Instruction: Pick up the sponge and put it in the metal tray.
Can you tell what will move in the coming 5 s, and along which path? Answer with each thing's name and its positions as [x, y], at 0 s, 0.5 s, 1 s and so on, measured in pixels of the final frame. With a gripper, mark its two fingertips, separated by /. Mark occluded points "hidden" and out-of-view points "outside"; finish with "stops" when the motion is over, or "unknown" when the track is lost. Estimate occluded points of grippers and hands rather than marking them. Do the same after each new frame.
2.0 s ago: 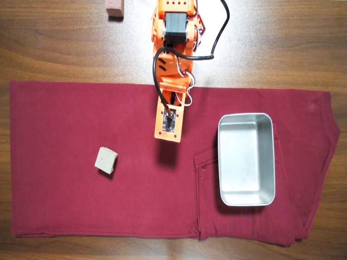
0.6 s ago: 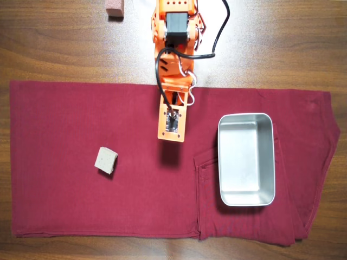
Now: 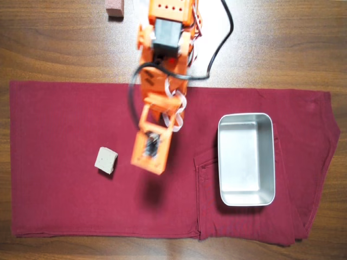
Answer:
beige sponge: [106, 160] [106, 160] hidden hidden hidden hidden hidden hidden [239, 157] stops
orange robot gripper: [154, 141]/[160, 143] [89, 149]/[115, 161] [93, 152]/[114, 162] [97, 155]/[113, 163] [95, 159]/[109, 166] [209, 170]/[224, 168] [239, 162]/[253, 158] [235, 173]/[259, 168] [191, 169]/[201, 168] [176, 150]/[181, 150] [176, 134]/[181, 134]

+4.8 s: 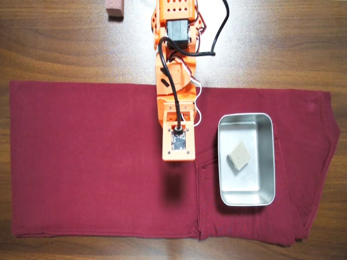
orange robot gripper: [176, 141]/[181, 141] [177, 122]/[182, 122] [174, 120]/[178, 121] stops

